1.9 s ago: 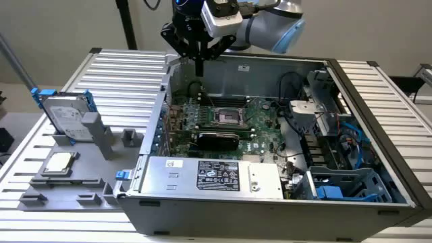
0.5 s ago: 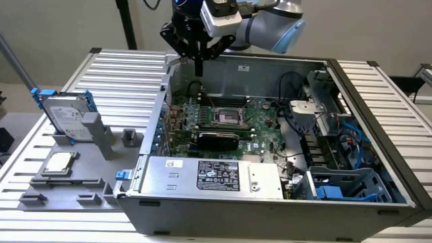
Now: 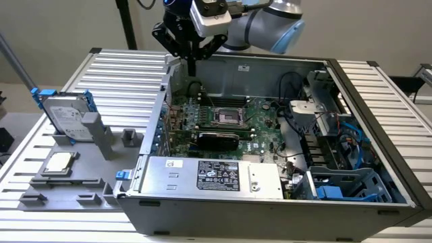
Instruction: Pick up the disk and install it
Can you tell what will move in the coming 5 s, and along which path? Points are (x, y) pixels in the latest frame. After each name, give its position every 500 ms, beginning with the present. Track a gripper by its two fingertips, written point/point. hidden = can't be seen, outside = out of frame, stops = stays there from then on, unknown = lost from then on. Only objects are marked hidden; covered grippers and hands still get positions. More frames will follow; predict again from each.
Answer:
gripper: (194, 74)/(194, 74) (182, 73)/(182, 73) (171, 73)/(170, 73) (159, 72)/(159, 72) (148, 72)/(147, 72) (136, 71)/(136, 71) (124, 71)/(124, 71) (112, 71)/(112, 70) (101, 70)/(100, 70) (89, 70)/(89, 70) (78, 70)/(77, 70)

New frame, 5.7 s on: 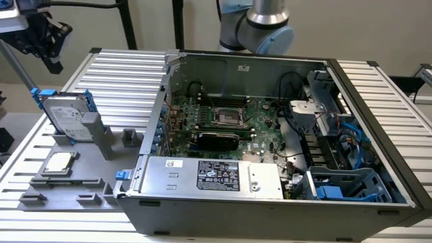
gripper: (62, 71)/(62, 71) (51, 71)/(51, 71) (41, 72)/(41, 72) stops

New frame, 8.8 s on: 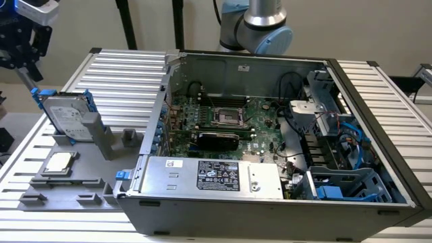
gripper: (38, 78)/(38, 78) (39, 79)/(39, 79) (39, 79)/(39, 80) (39, 80)/(39, 80) (39, 81)/(39, 81) (39, 82)/(39, 82) (39, 82)/(39, 82) (39, 82)/(39, 82) (40, 82)/(40, 82) (42, 79)/(37, 85) (44, 75)/(35, 87)

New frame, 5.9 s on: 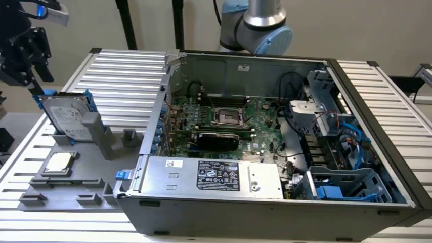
gripper: (48, 80)/(39, 92) (50, 82)/(42, 95) (52, 85)/(44, 97) (55, 87)/(46, 100) (57, 91)/(48, 103) (58, 94)/(50, 106) (59, 96)/(51, 108) stops

